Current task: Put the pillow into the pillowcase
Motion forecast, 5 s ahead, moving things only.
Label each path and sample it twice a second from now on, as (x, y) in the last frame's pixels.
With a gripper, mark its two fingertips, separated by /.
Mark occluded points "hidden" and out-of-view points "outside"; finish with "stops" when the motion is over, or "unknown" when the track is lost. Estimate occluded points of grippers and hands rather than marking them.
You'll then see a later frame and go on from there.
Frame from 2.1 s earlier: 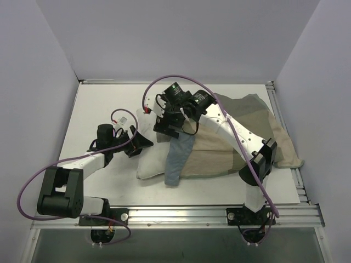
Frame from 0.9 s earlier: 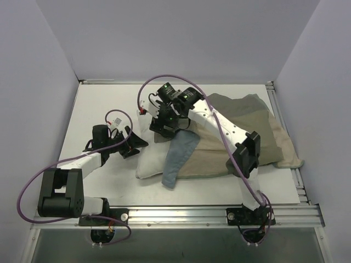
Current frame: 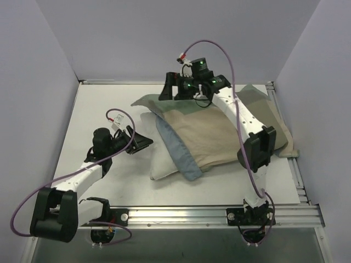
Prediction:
white pillow: (203, 134) (203, 133) (207, 126) hidden (207, 136) (207, 136) (196, 125) (180, 92) (207, 122) (212, 125) (213, 125)
checked pillowcase with blue back: (217, 130) (219, 130) (225, 124) (223, 129) (213, 139) (211, 141) (197, 128) (190, 101) (213, 125) (216, 129) (215, 130)
left gripper: (153, 141)/(149, 146) (161, 148)/(152, 154) (158, 136)/(154, 142) (147, 133)/(144, 137) (145, 136)/(142, 142) (147, 138)/(144, 144) (141, 123)/(139, 127) (135, 85)/(134, 88) (149, 142)/(148, 145) (147, 141)/(145, 143) (141, 131)/(138, 133)
right gripper: (160, 100)/(177, 100) (166, 127)/(174, 125) (150, 121)/(153, 123) (134, 128)/(137, 130) (161, 101)/(170, 104) (165, 113)/(171, 113) (139, 115)/(143, 116) (149, 107)/(152, 109) (195, 156)/(210, 161) (179, 158)/(198, 164) (157, 152)/(178, 158)

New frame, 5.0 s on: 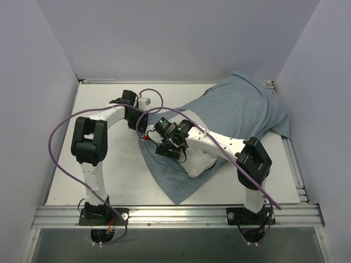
white pillow: (213, 125) (202, 120) (202, 119) (202, 119) (203, 119) (205, 120) (207, 121) (208, 121) (208, 121) (211, 119) (217, 122)
checked pillowcase with blue back: (215, 130) (202, 124) (200, 125) (201, 125) (202, 125) (204, 126) (207, 127) (207, 127) (207, 127) (207, 126) (215, 128)
left gripper: (143, 130)/(140, 132) (117, 134)/(115, 135) (138, 123)/(135, 126) (161, 136)/(155, 139) (165, 136)/(160, 140) (166, 134)/(161, 138) (165, 130)/(158, 136) (173, 140)/(164, 146) (178, 144)/(170, 147) (178, 141)/(172, 145) (178, 138)/(169, 142)
right gripper: (156, 153)/(178, 159) (150, 137)/(170, 145) (176, 102)/(186, 113) (180, 104)/(186, 111) (184, 109)/(188, 112) (177, 111)/(180, 113) (180, 120)/(185, 121) (196, 140)/(203, 143) (197, 141)/(202, 144) (186, 135)/(189, 136) (183, 139)/(186, 135)

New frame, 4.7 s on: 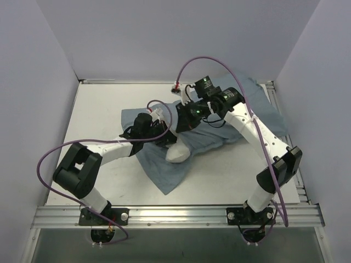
white pillow: (213, 118) (220, 126) (220, 126) (220, 125) (211, 121) (197, 117) (196, 119) (198, 116) (199, 119) (198, 124) (197, 123)
checked pillowcase with blue back: (207, 125) (222, 130) (220, 130) (220, 130) (213, 131) (202, 134) (204, 133) (206, 129) (203, 131) (199, 135) (200, 135)
left gripper: (177, 139)/(173, 143) (178, 138)/(166, 141) (129, 120)/(121, 129) (122, 129)/(115, 136) (133, 139)/(126, 144) (158, 138)/(153, 142) (166, 130)/(163, 135) (169, 121)/(168, 126) (157, 128)/(155, 132) (145, 137)/(142, 141) (159, 139)/(155, 143)
right gripper: (177, 131)/(179, 132) (188, 146)/(192, 137) (153, 126)/(174, 142) (147, 127)/(162, 135) (161, 121)/(169, 126) (163, 108)/(173, 110) (160, 111)/(169, 111) (165, 106)/(174, 107) (167, 112)/(176, 111) (168, 119)/(176, 118) (165, 116)/(174, 116)

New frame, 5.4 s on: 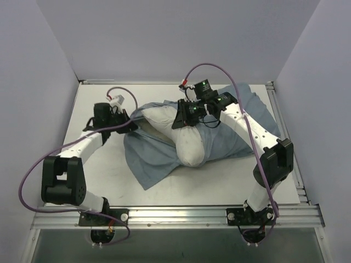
white pillow: (202, 127) (201, 130) (210, 121) (211, 121) (211, 121) (206, 120) (203, 119) stops
checked pillowcase with blue back: (200, 133) (200, 130) (204, 125) (210, 127) (211, 125) (200, 124) (194, 123) (193, 124) stops
left gripper: (138, 127)/(135, 130) (144, 124)/(142, 126) (158, 130)/(155, 133) (154, 130)/(151, 132) (154, 130)/(151, 132) (153, 123)/(151, 125) (149, 111)/(147, 114) (138, 112)/(129, 117) (145, 134)/(135, 140) (145, 139)/(141, 142) (146, 136)/(141, 139)
right gripper: (172, 128)/(180, 127) (164, 139)/(170, 137) (167, 113)/(173, 113) (162, 125)/(178, 124) (165, 160)/(180, 161) (160, 139)/(169, 143) (163, 133)/(176, 139) (174, 128)/(188, 135) (160, 141)/(169, 139) (160, 142)/(170, 142) (168, 135)/(177, 135)

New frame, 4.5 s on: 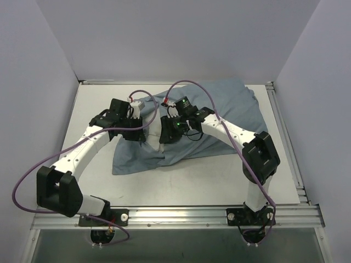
checked pillowcase with blue back: (193, 125) (193, 125) (192, 125) (192, 125) (192, 125) (192, 125) (193, 127) (195, 133) (197, 131) (187, 122) (186, 122)
left gripper: (145, 139)/(141, 142) (146, 136)/(141, 139) (147, 134)/(141, 136) (143, 125)/(132, 129) (144, 126)/(134, 131) (154, 127)/(144, 131) (159, 126)/(152, 129) (180, 117)/(177, 119) (142, 109)/(127, 120) (128, 145)/(118, 151) (138, 139)/(132, 142)
right gripper: (160, 142)/(169, 142) (167, 135)/(177, 135) (175, 128)/(184, 129) (168, 125)/(175, 126) (176, 120)/(182, 122) (176, 121)/(181, 122) (171, 126)/(175, 126) (181, 120)/(184, 121) (165, 110)/(168, 111) (173, 110)/(182, 112) (214, 137)/(224, 136)

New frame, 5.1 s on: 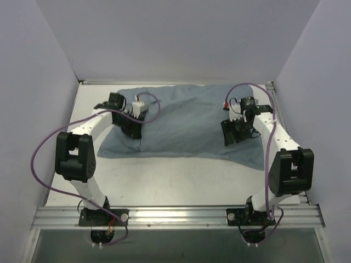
checked pillowcase with blue back: (185, 123) (183, 119) (183, 119) (184, 114) (189, 99) (188, 125) (189, 124) (189, 123) (189, 123) (189, 123) (190, 120)
left gripper: (141, 137)/(135, 139) (116, 129)/(107, 132) (112, 145)/(105, 144) (103, 133)/(101, 134) (84, 76)/(83, 80) (77, 57)/(74, 61) (98, 112)/(84, 114) (117, 149)/(105, 151) (120, 154)/(111, 155) (116, 152)/(105, 151) (114, 146)/(111, 147)
right gripper: (225, 145)/(236, 142) (252, 141)/(260, 141) (248, 157)/(256, 153) (257, 143)/(260, 144) (288, 79)/(289, 82) (289, 75)/(292, 78) (274, 126)/(290, 131) (264, 157)/(279, 163) (262, 158)/(275, 163) (264, 159)/(279, 161) (271, 155)/(274, 156)

